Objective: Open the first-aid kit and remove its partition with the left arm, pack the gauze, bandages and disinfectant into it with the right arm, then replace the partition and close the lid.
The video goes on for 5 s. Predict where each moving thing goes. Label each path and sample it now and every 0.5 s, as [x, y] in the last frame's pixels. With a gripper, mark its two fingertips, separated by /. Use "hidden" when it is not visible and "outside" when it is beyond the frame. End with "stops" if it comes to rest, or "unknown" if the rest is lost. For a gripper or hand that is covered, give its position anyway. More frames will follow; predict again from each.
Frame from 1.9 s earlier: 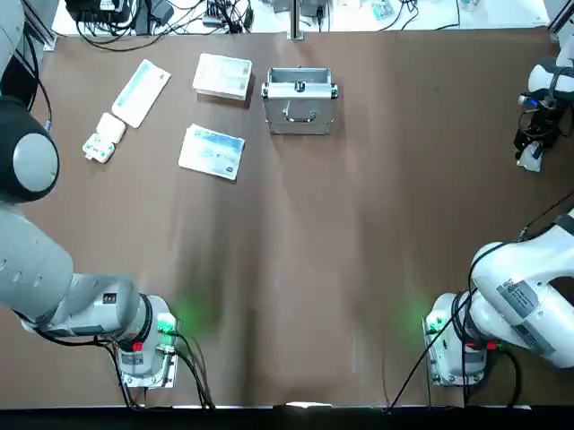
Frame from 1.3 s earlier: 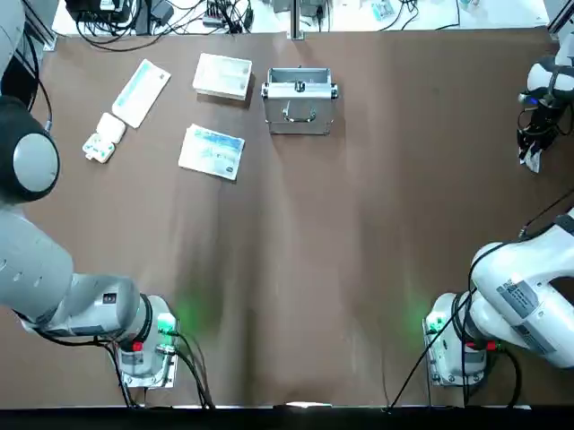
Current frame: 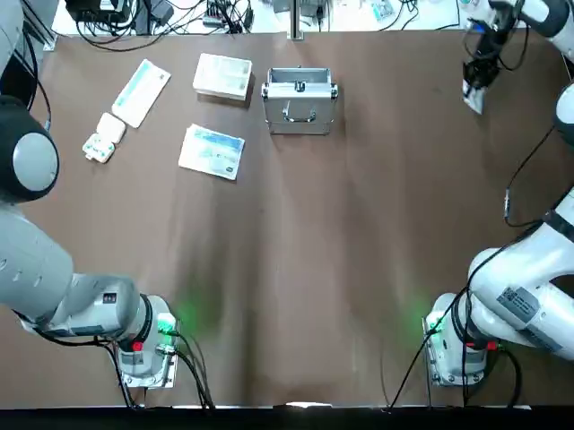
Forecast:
small white medical packet: [474, 97] [419, 74] [365, 67] [339, 72] hidden hidden hidden hidden hidden hidden hidden
left gripper: outside outside outside outside outside outside outside [148, 42]/[175, 41] [188, 76]/[211, 76] [199, 78]/[220, 79] [206, 75]/[226, 77]
right gripper: [466, 95]/[472, 93] [412, 68]/[418, 67] [359, 60]/[365, 61] [325, 68]/[330, 71] [299, 82]/[305, 86] [295, 79]/[307, 87] [306, 68]/[325, 80] [354, 46]/[374, 58] [401, 19]/[426, 29] [435, 12]/[463, 17] outside

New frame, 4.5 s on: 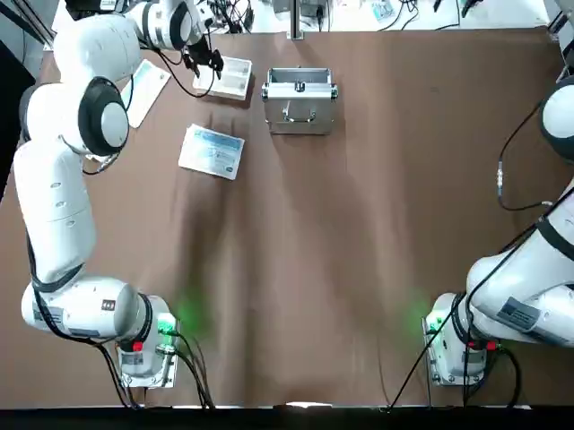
white partition tray: [222, 76] [222, 76] [222, 76] [222, 76] [222, 76] [223, 76] [223, 75] [221, 65] [220, 50] [236, 39] [251, 40]
left gripper: [198, 78]/[220, 79] [205, 75]/[226, 77] [209, 78]/[227, 79] [210, 83]/[225, 85] [211, 84]/[222, 86] [215, 84]/[220, 85] [215, 82]/[220, 83] [211, 73]/[216, 73] [210, 57]/[214, 57] [226, 49]/[230, 49] [241, 51]/[246, 51]
right gripper: [435, 12]/[463, 17] outside outside outside outside outside [491, 0]/[524, 6] [491, 1]/[524, 7] stops

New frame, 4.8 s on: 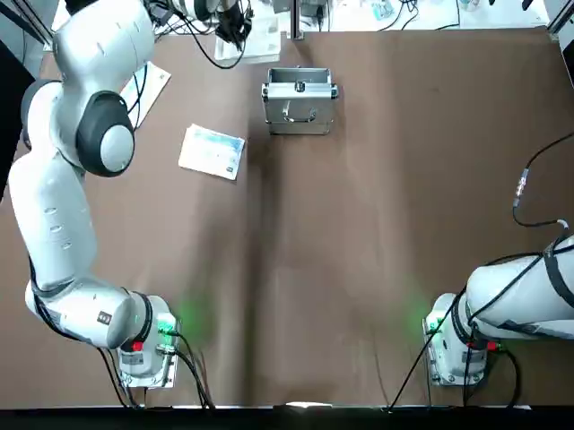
white partition tray: [248, 39] [255, 40] [262, 41] [272, 46] [284, 51] [290, 59] [293, 63] [294, 65] [296, 67] [297, 69] [299, 73]
left gripper: [239, 50]/[243, 50] [245, 52]/[249, 51] [251, 54]/[256, 53] [262, 58]/[267, 57] [274, 64]/[278, 63] [280, 71]/[285, 70] [283, 76]/[288, 75] [284, 77]/[289, 77] [286, 79]/[290, 79] [287, 81]/[291, 81] [289, 85]/[293, 85]

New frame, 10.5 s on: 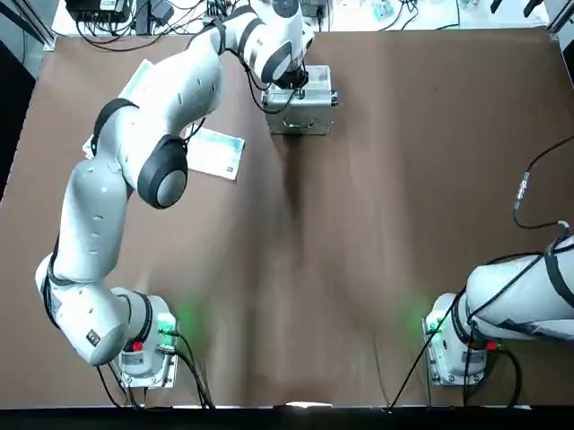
left gripper: [291, 92]/[295, 92] [291, 92]/[295, 92] [291, 92]/[295, 92] [291, 93]/[295, 93] [291, 93]/[295, 93] [291, 93]/[295, 93] [286, 91]/[300, 91] [284, 75]/[302, 75] [263, 57]/[291, 53] [264, 71]/[287, 68] [278, 103]/[283, 103]

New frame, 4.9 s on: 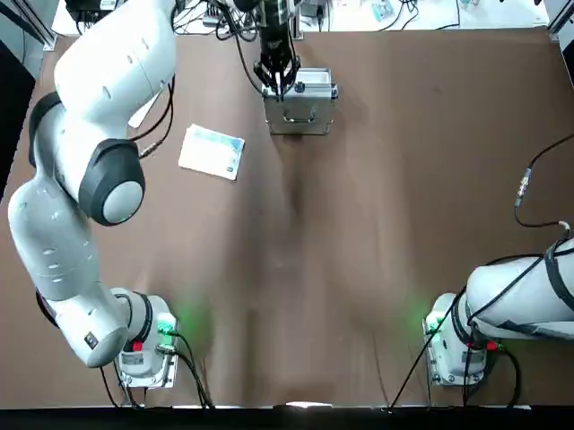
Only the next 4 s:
silver first-aid kit lid: [300, 102] [300, 101] [300, 88] stops
left gripper: [277, 101]/[283, 101] [283, 115]/[288, 115] [284, 86]/[289, 86] [266, 62]/[278, 61] [239, 40]/[258, 37] [152, 24]/[174, 23] [100, 14]/[124, 14] outside outside

